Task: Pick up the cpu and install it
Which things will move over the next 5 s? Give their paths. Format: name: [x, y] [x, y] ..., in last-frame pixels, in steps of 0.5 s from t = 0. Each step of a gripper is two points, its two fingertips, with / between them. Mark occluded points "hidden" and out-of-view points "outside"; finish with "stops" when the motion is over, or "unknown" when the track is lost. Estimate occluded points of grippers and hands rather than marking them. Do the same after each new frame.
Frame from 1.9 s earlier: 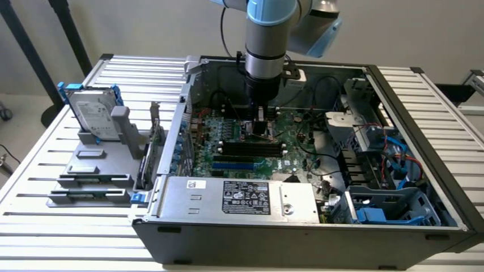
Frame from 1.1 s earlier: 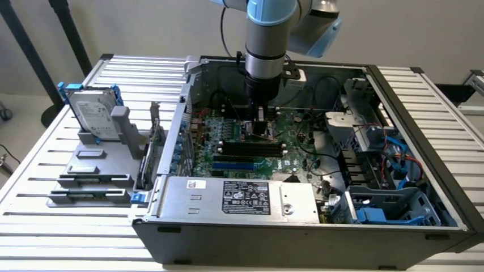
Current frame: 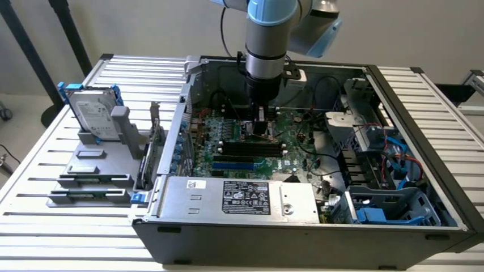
gripper: [257, 137]/[256, 124] [256, 138]/[256, 125] [256, 138]/[255, 125] [256, 138]/[255, 125] [256, 138]/[255, 125] [256, 139]/[255, 123] [256, 138]/[255, 123] [257, 136]/[256, 121] [256, 135]/[255, 119] [254, 131]/[254, 122] [249, 128]/[249, 125]

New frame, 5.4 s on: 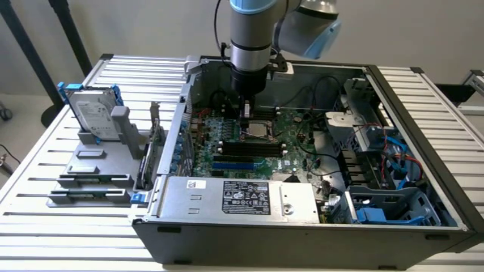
gripper: [244, 127]/[244, 126] [241, 126]/[241, 126] [241, 126]/[241, 126] [241, 126]/[241, 126] [241, 126]/[241, 126] [247, 125]/[247, 125] [256, 123]/[256, 123] [264, 121]/[264, 121] [274, 119]/[274, 119] [284, 116]/[284, 115] [292, 116]/[292, 115]

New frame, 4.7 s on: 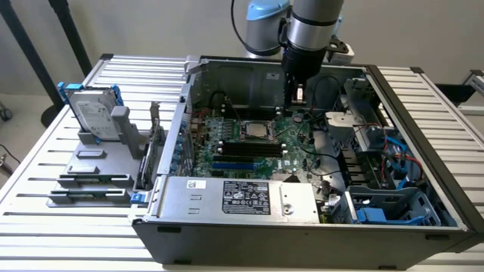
metal socket locking lever: [282, 131] [282, 131] [282, 131] [282, 131] [282, 131] [282, 131] [282, 131] [281, 130] [277, 124] [273, 122] [271, 122]
gripper: [287, 115]/[287, 115] [295, 116]/[295, 115] [299, 116]/[298, 116] [300, 117]/[300, 117] [300, 116]/[300, 116] [299, 118]/[299, 118] [298, 120]/[298, 120] [293, 120]/[292, 119] [288, 119]/[288, 119] [283, 119]/[283, 119] [278, 119]/[278, 118]

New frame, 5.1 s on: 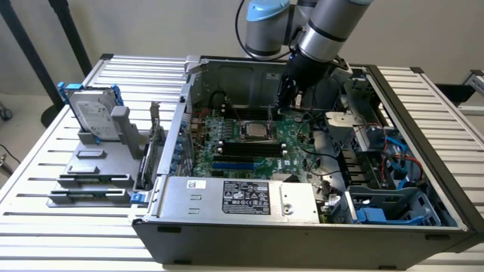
metal socket locking lever: [270, 122] [267, 123] [266, 124] [263, 127] [260, 129] [259, 131] [258, 132] [257, 134] [257, 136] stops
gripper: [277, 118]/[277, 118] [270, 118]/[270, 118] [265, 120]/[265, 119] [258, 121]/[258, 121] [250, 121]/[250, 121] [246, 121]/[246, 121] [244, 121]/[244, 121] [244, 123]/[244, 123] stops

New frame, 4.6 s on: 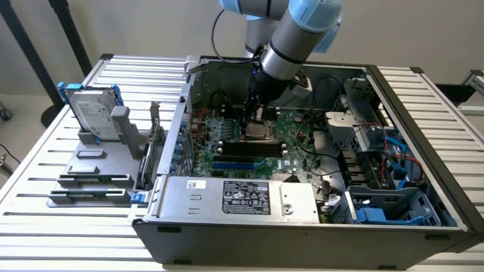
gripper: [243, 125]/[243, 125] [242, 126]/[242, 126] [242, 127]/[242, 127] [242, 127]/[242, 127] [241, 125]/[241, 125] [239, 125]/[239, 125] [236, 125]/[236, 125] [232, 123]/[232, 123] stops

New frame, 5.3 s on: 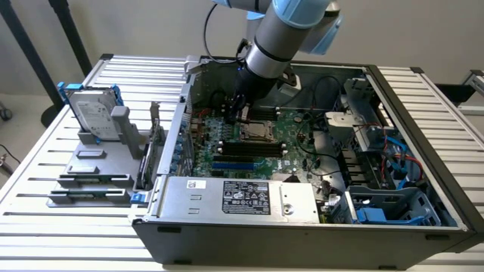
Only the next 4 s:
gripper: [230, 123]/[230, 123] [227, 121]/[227, 120] [227, 117]/[227, 117] [227, 115]/[227, 114] [227, 114]/[227, 114] stops

